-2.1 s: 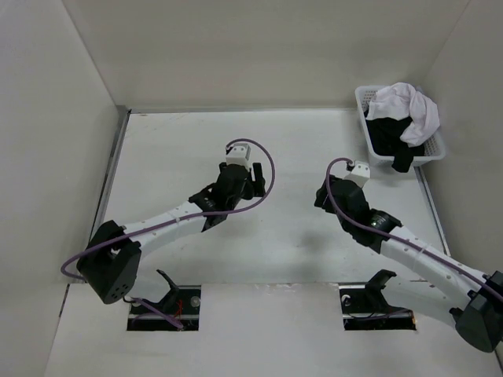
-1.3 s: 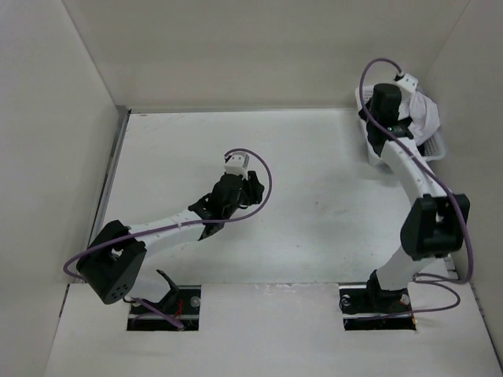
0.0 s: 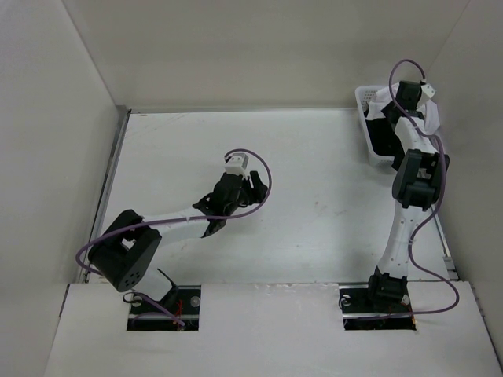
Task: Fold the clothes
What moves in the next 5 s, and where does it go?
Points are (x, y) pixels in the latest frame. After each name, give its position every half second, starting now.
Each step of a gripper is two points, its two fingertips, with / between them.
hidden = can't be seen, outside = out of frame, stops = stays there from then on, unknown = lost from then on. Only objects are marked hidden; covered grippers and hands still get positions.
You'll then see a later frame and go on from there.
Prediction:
white tank top: (407, 110) (407, 110) (407, 110) (407, 110) (407, 110) (407, 110) (355, 136) (301, 163) (268, 183) (269, 189) (269, 189)
robot's left gripper: (252, 186)/(267, 187) (252, 188)/(267, 189) (252, 188)/(267, 189) (252, 190)/(267, 191) (252, 190)/(266, 191) (252, 191)/(267, 191) (253, 191)/(268, 191) (230, 169)/(244, 165) (200, 190)/(214, 184) (205, 196)/(218, 189) (208, 174)/(217, 168)
robot's right gripper: (390, 112)/(394, 116) (389, 113)/(393, 117) (390, 117)/(394, 121) (391, 106)/(397, 111) (389, 111)/(394, 115) (389, 119)/(389, 119) (408, 90)/(408, 90) (359, 51)/(359, 51) (309, 223)/(314, 225) (298, 224)/(302, 225) (296, 222)/(301, 224)

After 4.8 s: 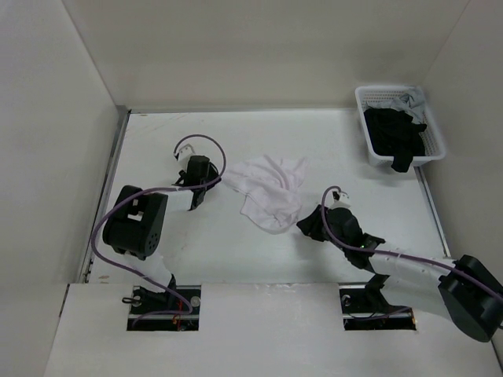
white tank top: (269, 189) (269, 189) (269, 189) (268, 190) (260, 192) (259, 192) (259, 192) (259, 192) (259, 192) (271, 188) (292, 190)
robot's left gripper: (205, 181)/(216, 175) (212, 173)/(219, 169) (212, 176)/(218, 173) (214, 174)/(216, 173) (201, 171)/(203, 170) (205, 190)/(207, 189) (205, 194)/(207, 193) (205, 194)/(207, 193) (205, 193)/(207, 192) (174, 134)/(175, 133) (148, 100)/(150, 99)
robot's right gripper: (297, 223)/(302, 224) (297, 220)/(303, 222) (300, 214)/(306, 216) (303, 209)/(312, 212) (295, 206)/(304, 209) (283, 212)/(284, 213) (280, 219)/(284, 220) (281, 214)/(284, 215) (284, 210)/(284, 210) (341, 154)/(341, 154) (367, 122)/(367, 122)

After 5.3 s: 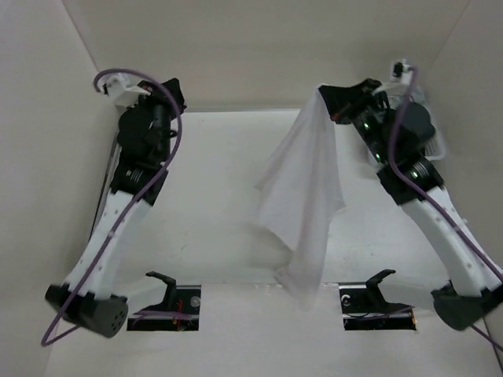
white tank top: (304, 191) (314, 160) (294, 124) (298, 181) (284, 206) (254, 195) (263, 187) (265, 185) (264, 186) (260, 187) (258, 187)
robot's left gripper: (174, 80)/(176, 78) (244, 148)/(248, 146) (212, 137)/(217, 133) (231, 218)/(243, 214) (261, 202)/(263, 202) (216, 134)/(218, 133) (258, 135)/(268, 133) (221, 198)/(232, 195) (237, 210)/(239, 210) (229, 193)/(240, 191) (204, 218)/(212, 215)
robot's right gripper: (323, 85)/(323, 85) (312, 77)/(312, 77) (321, 25)/(321, 25) (315, 161)/(315, 161) (328, 162)/(328, 162) (311, 194)/(311, 194) (303, 217)/(303, 217) (312, 207)/(312, 207) stops

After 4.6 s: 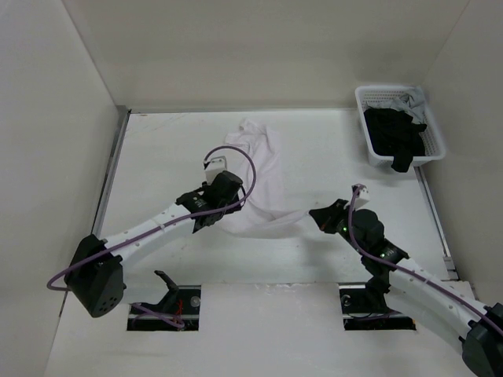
white tank top: (258, 187) (258, 187) (258, 187) (258, 188) (261, 192) (264, 197) (267, 189) (269, 163) (271, 150) (268, 187) (269, 169)
robot's left gripper: (224, 203)/(235, 201) (205, 221)/(214, 217) (212, 221)/(220, 218) (213, 221)/(216, 220) (212, 181)/(214, 180) (161, 116)/(162, 116) (191, 101)/(193, 100) (163, 40)/(165, 38) (198, 157)/(200, 157) (196, 210)/(197, 209) (204, 139)/(205, 138)
robot's right gripper: (310, 210)/(310, 210) (310, 211)/(310, 211) (310, 211)/(310, 211) (310, 210)/(310, 210) (318, 195)/(318, 195) (382, 135)/(382, 135) (318, 98)/(318, 98) (347, 42)/(347, 42) (330, 173)/(330, 173) (312, 240)/(312, 240) (327, 166)/(327, 166)

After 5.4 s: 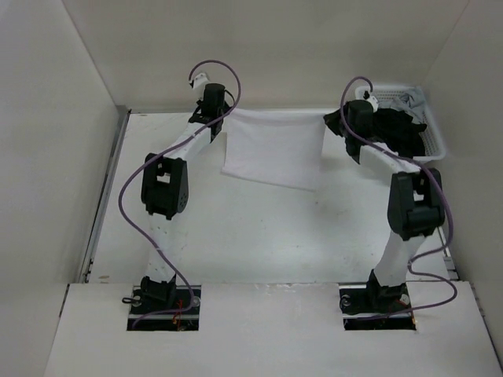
white tank top: (275, 148) (274, 153) (274, 153) (274, 153) (274, 153) (271, 155) (268, 157) (267, 157) (261, 166) (251, 203) (254, 209)
robot's left gripper: (221, 107)/(224, 105) (209, 162)/(217, 157) (219, 173)/(227, 166) (223, 173)/(227, 169) (221, 173)/(225, 169) (219, 174)/(220, 173) (215, 181)/(216, 180) (215, 181)/(216, 180) (212, 178)/(213, 177) (160, 157)/(162, 157) (183, 179)/(184, 178)
robot's right gripper: (326, 117)/(326, 117) (321, 148)/(321, 148) (319, 181)/(322, 184) (319, 187)/(325, 192) (318, 186)/(324, 192) (318, 186)/(324, 192) (313, 190)/(316, 193) (311, 189)/(313, 191) (313, 190)/(313, 190) (344, 189)/(344, 189) (320, 182)/(320, 182)

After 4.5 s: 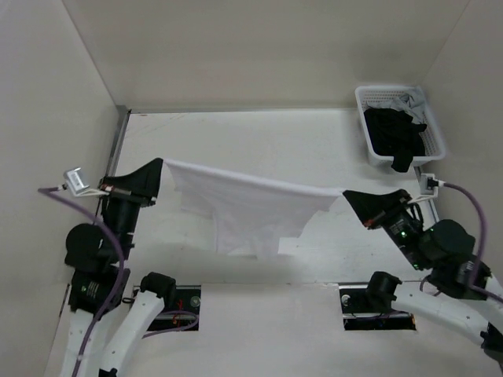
white tank top: (251, 205) (254, 209) (256, 198) (256, 197) (258, 205) (259, 207) (272, 207) (272, 207) (262, 208) stops
robot's left gripper: (160, 157)/(161, 157) (183, 179)/(184, 178) (202, 154)/(203, 153) (195, 175)/(196, 174) (195, 205)/(196, 204) (195, 211)/(199, 207) (212, 203)/(217, 199) (221, 204)/(227, 200) (211, 196)/(216, 192) (241, 203)/(249, 200) (237, 207)/(252, 206)
robot's right gripper: (344, 189)/(344, 189) (319, 181)/(319, 181) (306, 152)/(306, 152) (317, 179)/(317, 179) (314, 217)/(314, 217) (307, 212)/(313, 216) (312, 204)/(312, 204) (299, 192)/(299, 192) (238, 203)/(245, 201) (282, 205)/(282, 205) (303, 208)/(310, 210)

